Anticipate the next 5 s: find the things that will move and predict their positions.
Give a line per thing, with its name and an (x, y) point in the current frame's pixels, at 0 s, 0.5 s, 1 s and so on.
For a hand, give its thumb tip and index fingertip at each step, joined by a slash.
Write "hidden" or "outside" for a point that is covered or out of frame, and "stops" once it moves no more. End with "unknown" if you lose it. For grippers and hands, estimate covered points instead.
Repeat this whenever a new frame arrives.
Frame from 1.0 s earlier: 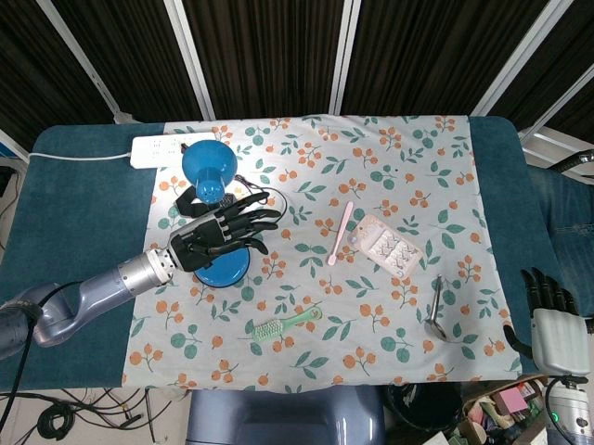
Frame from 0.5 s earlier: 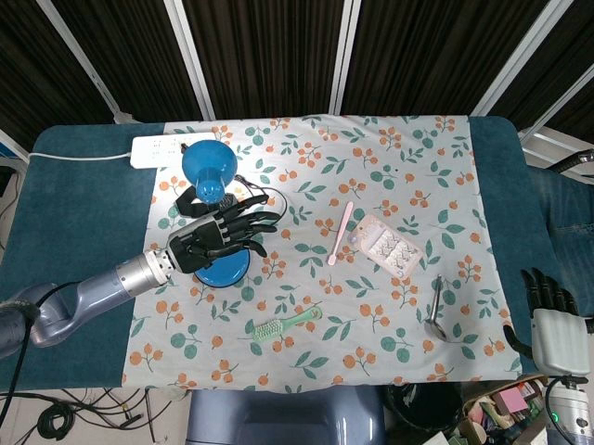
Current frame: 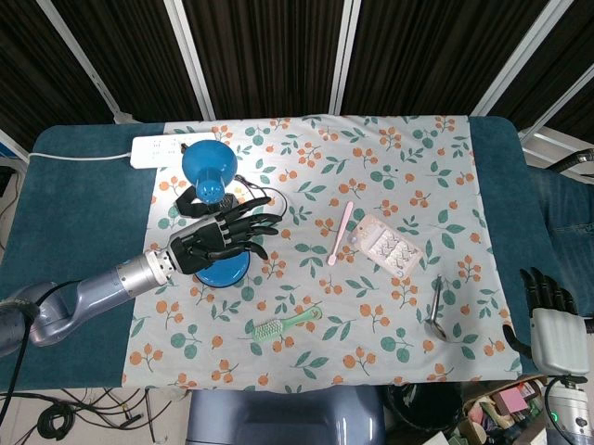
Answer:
left hand: (267, 259)/(271, 198) (267, 261)/(272, 202) (239, 296)/(264, 239) (188, 309)/(213, 256) (156, 310)/(184, 260) (167, 310)/(196, 261) (176, 312)/(206, 263) (180, 312)/(211, 264) (154, 310)/(174, 260) (109, 305)/(112, 252) (64, 300)/(50, 244)

